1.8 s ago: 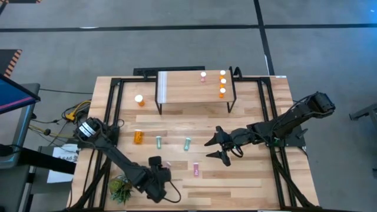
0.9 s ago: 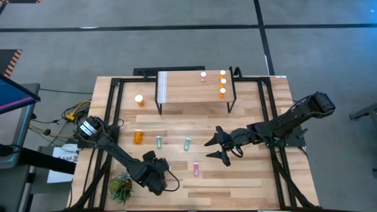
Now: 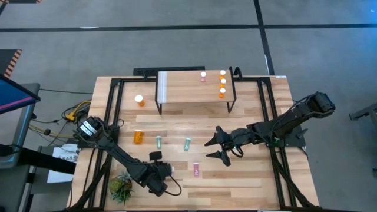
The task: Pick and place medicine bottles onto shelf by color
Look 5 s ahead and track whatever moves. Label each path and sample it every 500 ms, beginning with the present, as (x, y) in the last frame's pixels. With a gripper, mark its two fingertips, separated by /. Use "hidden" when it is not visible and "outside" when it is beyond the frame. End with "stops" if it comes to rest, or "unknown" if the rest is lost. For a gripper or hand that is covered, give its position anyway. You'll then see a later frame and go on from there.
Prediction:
pink medicine bottle with white cap: (167, 170) (174, 173) (176, 168) (177, 163) (180, 151) (180, 150) (180, 151) (180, 153) stops
robot's left gripper: (166, 167)/(166, 171) (173, 169)/(173, 173) (176, 170)/(176, 174) (177, 163)/(177, 167) (180, 151)/(180, 155) (180, 150)/(181, 154) (180, 151)/(181, 154) (180, 155)/(180, 159) stops
robot's right gripper: (206, 156)/(204, 146) (206, 156)/(204, 146) (206, 156)/(204, 146) (204, 157)/(201, 146) (196, 152)/(194, 140) (186, 149)/(185, 138) (180, 157)/(178, 145) (182, 158)/(181, 147) (183, 160)/(180, 149) stops

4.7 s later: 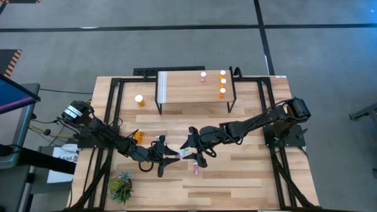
pink medicine bottle with white cap: (180, 154) (180, 154) (180, 155) (181, 153) (185, 144) (190, 131) (196, 111) (201, 91) (205, 81) (204, 85) (205, 82)
robot's left gripper: (180, 155)/(180, 159) (180, 155)/(180, 159) (180, 156)/(180, 160) (180, 153)/(180, 161) (174, 146)/(176, 155) stops
robot's right gripper: (182, 159)/(180, 149) (182, 157)/(181, 151) (183, 157)/(182, 151) (183, 156)/(182, 151) (186, 150)/(185, 145) (189, 125)/(190, 120) (199, 92)/(201, 88) (203, 86)/(205, 82) stops

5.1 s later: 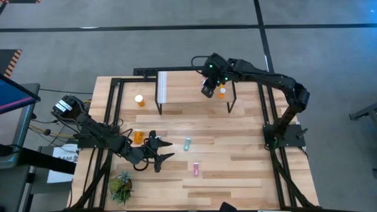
pink medicine bottle with white cap: (205, 81) (205, 82) (204, 83) (206, 79) (207, 78) (206, 80) (205, 82) hidden (207, 92) stops
robot's right gripper: (203, 86)/(206, 81) (203, 86)/(206, 81) (202, 87)/(205, 82) (203, 85)/(206, 81) (205, 85)/(208, 81) (204, 88)/(207, 83) (202, 87)/(204, 83) (203, 91)/(205, 86) (205, 90)/(208, 85) (205, 94)/(206, 88) (208, 99)/(210, 93)

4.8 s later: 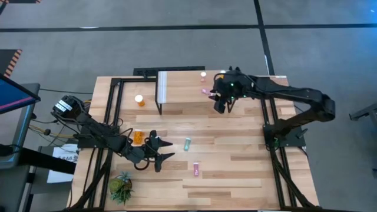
robot's right gripper: (208, 98)/(210, 92) (207, 101)/(210, 92) (206, 93)/(211, 84) (207, 97)/(211, 89) (209, 98)/(213, 90) (210, 96)/(212, 91) (208, 98)/(210, 93) (207, 98)/(211, 92) (207, 101)/(209, 95) stops

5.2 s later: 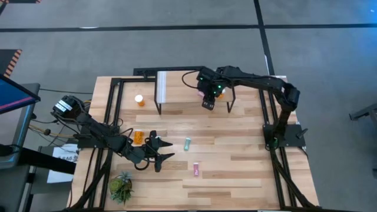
pink medicine bottle with white cap: (204, 95) (204, 94) (205, 95) (205, 100) (205, 109) (204, 121) (203, 134) (203, 139) stops
robot's left gripper: (173, 145)/(174, 153) (173, 145)/(174, 154) (173, 145)/(174, 153) (174, 142)/(176, 151) (182, 136)/(183, 146) (186, 135)/(186, 145) (197, 139)/(198, 150) (197, 135)/(198, 145) (196, 132)/(198, 142) (198, 135)/(199, 146) (199, 137)/(199, 144)
robot's right gripper: (205, 102)/(208, 95) (206, 100)/(207, 96) (207, 100)/(208, 96) (208, 102)/(210, 98) (208, 126)/(208, 121) (207, 144)/(206, 138) stops

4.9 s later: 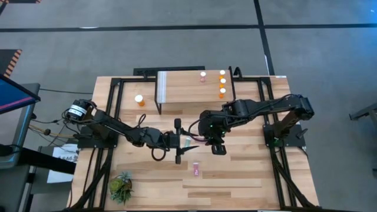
pink medicine bottle with white cap: (202, 141) (202, 141) (202, 141) (193, 135) (187, 132) (187, 133) (187, 132) (187, 132) (187, 132) (193, 116) (203, 91)
robot's left gripper: (198, 136)/(199, 145) (199, 139)/(199, 143) (199, 139)/(199, 143) (186, 130)/(186, 134) (183, 131)/(182, 135) (183, 131)/(182, 135) (183, 130)/(183, 134) (183, 130)/(183, 134) (183, 129)/(183, 134) (181, 118)/(184, 129) (181, 113)/(184, 122)
robot's right gripper: (206, 146)/(205, 141) (206, 146)/(205, 140) (209, 146)/(208, 138) (210, 139)/(208, 130) (197, 138)/(196, 130) (192, 137)/(191, 128) (192, 138)/(191, 130) (191, 137)/(191, 130) (192, 137)/(192, 130) (195, 125)/(195, 119) (203, 95)/(205, 91)

